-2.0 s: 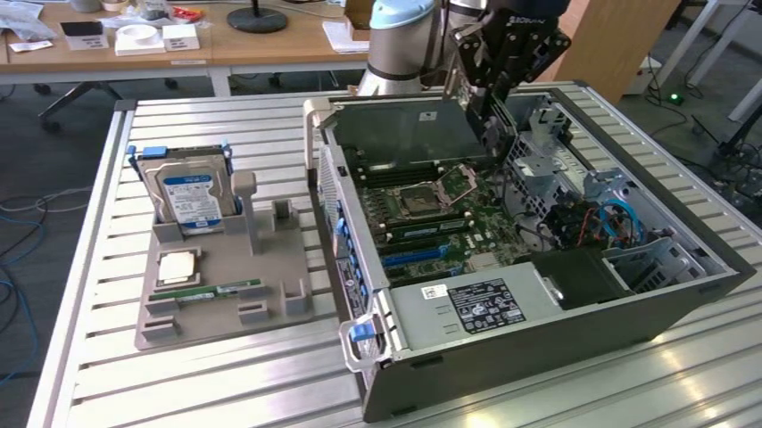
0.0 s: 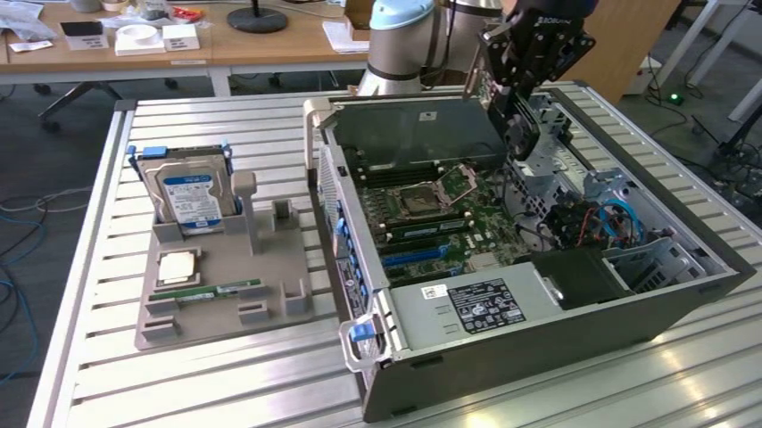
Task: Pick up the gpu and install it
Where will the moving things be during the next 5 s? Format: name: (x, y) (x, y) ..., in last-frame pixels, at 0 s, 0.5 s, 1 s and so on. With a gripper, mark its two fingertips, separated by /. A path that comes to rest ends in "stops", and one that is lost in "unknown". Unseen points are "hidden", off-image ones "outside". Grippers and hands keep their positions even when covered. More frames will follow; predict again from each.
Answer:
graphics card: (505, 112) (513, 111) (522, 110) (529, 109) stops
gripper: (510, 110)/(498, 110) (519, 109)/(507, 110) (527, 108)/(516, 109) (535, 108)/(523, 109) stops

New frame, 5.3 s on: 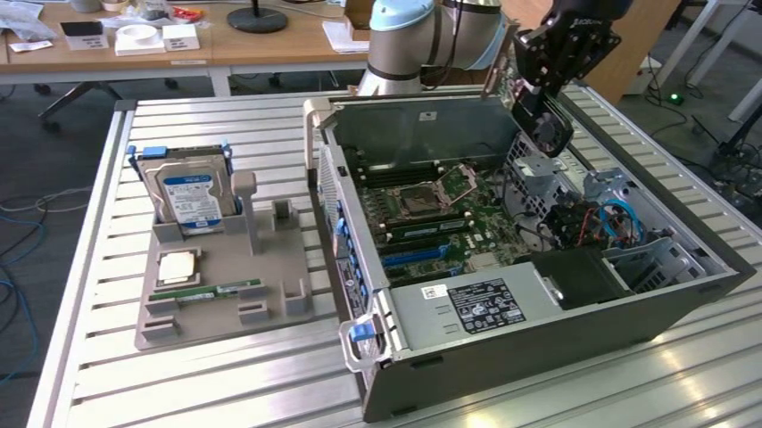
graphics card: (532, 107) (532, 106) (531, 106) (529, 104) (528, 103) (526, 102) (524, 101) (523, 100) stops

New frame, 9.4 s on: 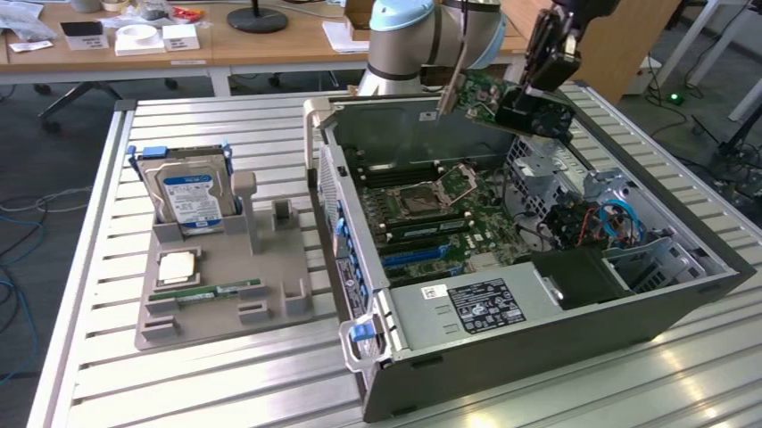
graphics card: (507, 105) (506, 107) (504, 110) (504, 112) (504, 114) (505, 115) (506, 117) (507, 119) stops
gripper: (518, 102)/(519, 110) (517, 104)/(519, 111) (516, 106)/(519, 113) (515, 108)/(519, 116) (514, 109)/(519, 117) (514, 111)/(520, 118) (514, 111)/(520, 119) (514, 113)/(521, 120) (515, 115)/(522, 122) stops

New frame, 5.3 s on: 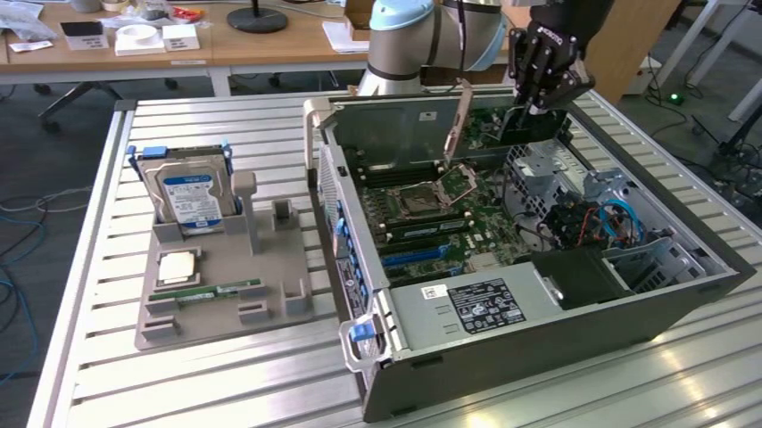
graphics card: (507, 125) (506, 125) (503, 125) (499, 126) (495, 126) (494, 126) (491, 127) (488, 128) (487, 130) stops
gripper: (514, 119)/(520, 127) (514, 119)/(520, 127) (510, 120)/(517, 128) (505, 120)/(511, 128) (503, 121)/(509, 129) (503, 121)/(508, 129) (498, 122)/(504, 129) (496, 122)/(502, 130) stops

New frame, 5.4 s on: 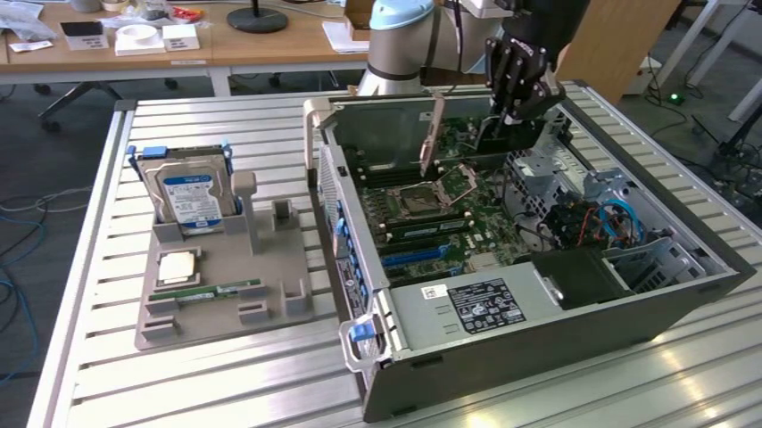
graphics card: (482, 136) (481, 137) (480, 139) (480, 141) (479, 142) (477, 146) (475, 149) (475, 150) (474, 152) stops
gripper: (491, 128)/(497, 136) (491, 129)/(496, 137) (490, 130)/(496, 138) (489, 132)/(495, 140) (488, 135)/(494, 143) (487, 138)/(492, 146) (485, 142)/(490, 150) (484, 144)/(490, 152) (484, 146)/(489, 154) stops

